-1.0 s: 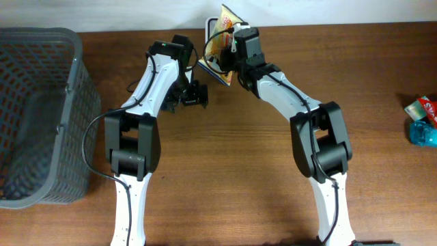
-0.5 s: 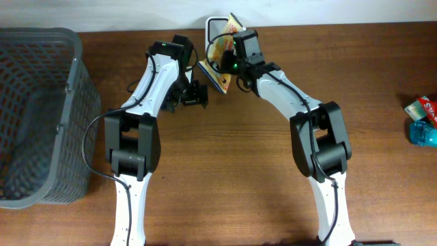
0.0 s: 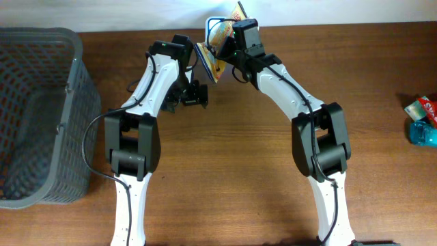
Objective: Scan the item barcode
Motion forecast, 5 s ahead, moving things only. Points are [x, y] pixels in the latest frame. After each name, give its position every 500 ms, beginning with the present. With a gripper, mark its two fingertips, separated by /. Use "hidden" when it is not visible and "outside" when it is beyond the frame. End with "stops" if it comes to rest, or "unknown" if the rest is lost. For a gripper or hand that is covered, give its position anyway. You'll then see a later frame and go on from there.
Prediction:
yellow snack bag: [221, 43] [363, 64] [421, 99] [425, 101] stops
robot's right gripper: [226, 48]/[226, 48] [378, 60]/[378, 60] outside [406, 107]/[435, 141] [341, 168]/[369, 195] [305, 159]/[336, 160] [310, 146]/[341, 145] [313, 145]/[345, 148] stops

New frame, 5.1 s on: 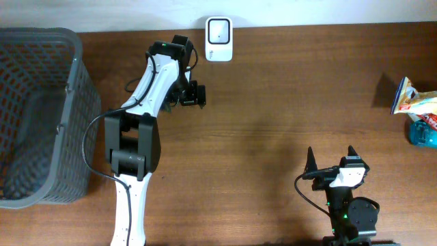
yellow snack bag: [424, 101] [424, 101] [422, 100] [399, 86] [394, 82] stops
robot's left gripper: [171, 111]/[201, 107] [162, 104]/[194, 101] [126, 153]/[160, 148] [113, 161]/[147, 156] [107, 158]/[144, 154] stops

